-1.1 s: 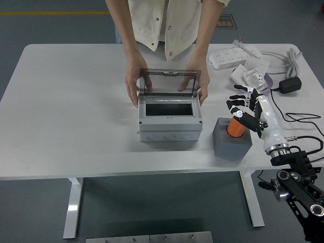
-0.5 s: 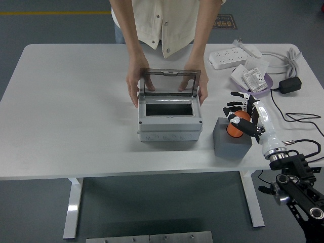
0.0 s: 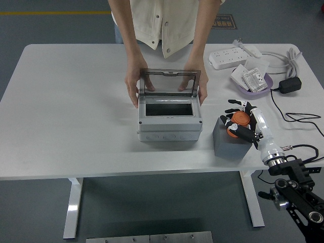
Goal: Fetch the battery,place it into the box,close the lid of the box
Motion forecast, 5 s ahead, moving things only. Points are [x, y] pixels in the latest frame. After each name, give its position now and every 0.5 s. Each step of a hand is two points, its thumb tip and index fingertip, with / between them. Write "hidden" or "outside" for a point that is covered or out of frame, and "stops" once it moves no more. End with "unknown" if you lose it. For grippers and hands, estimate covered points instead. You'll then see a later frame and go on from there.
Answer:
orange cylindrical battery: [238, 124] [238, 124] [239, 126] [241, 127] [241, 125] [239, 109] [232, 87] [204, 89] [182, 94] [175, 96] [173, 99]
gray holder block with round hole: [232, 138] [232, 138] [233, 140] [234, 142] stops
robot hand: [222, 116]/[228, 101] [222, 118]/[228, 105] [228, 119]/[230, 110] [231, 120]/[231, 113] [231, 116]/[230, 110] [228, 99]/[227, 93] [216, 79]/[215, 75] [185, 87]/[184, 81] [163, 95]/[162, 89] [157, 98]/[156, 91] [155, 102]/[155, 94]

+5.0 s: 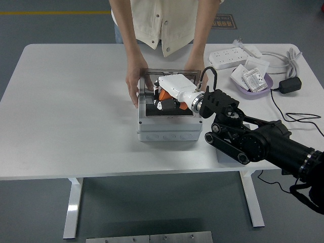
orange cylindrical battery: [173, 99] [172, 102] [165, 115] hidden hidden hidden hidden hidden hidden hidden [162, 127]
transparent hinged lid: [170, 83] [170, 83] [170, 83] [170, 83] [170, 83] [170, 83] [170, 92] [170, 106] [170, 106] [170, 106] [168, 82]
light gray box cover: [170, 110] [170, 110] [170, 110] [170, 110] [170, 110] [170, 110] [170, 110] [170, 110] [170, 110] [170, 110] [167, 90]
robot hand: [155, 102]/[155, 94] [154, 105]/[154, 96] [141, 110]/[147, 91] [146, 94]/[153, 77] [155, 73]/[163, 58] [156, 81]/[164, 66] [157, 99]/[163, 84] [164, 108]/[169, 98] [165, 95]/[180, 90] [240, 53]/[225, 39] [288, 43]/[266, 50]
human hand on the left: [153, 90]/[137, 107] [153, 90]/[137, 107] [153, 90]/[137, 107] [153, 90]/[137, 107] [153, 90]/[137, 107] [153, 90]/[137, 107] [153, 90]/[137, 107] [153, 90]/[137, 107] [153, 90]/[137, 107] [153, 89]/[137, 111] [137, 75]/[131, 94]
human hand on the right: [180, 90]/[200, 105] [180, 90]/[200, 105] [180, 90]/[200, 105] [180, 90]/[200, 105] [180, 90]/[200, 105] [180, 90]/[200, 105] [180, 90]/[200, 105] [180, 90]/[200, 105] [180, 90]/[200, 105] [181, 90]/[202, 109] [182, 72]/[204, 93]

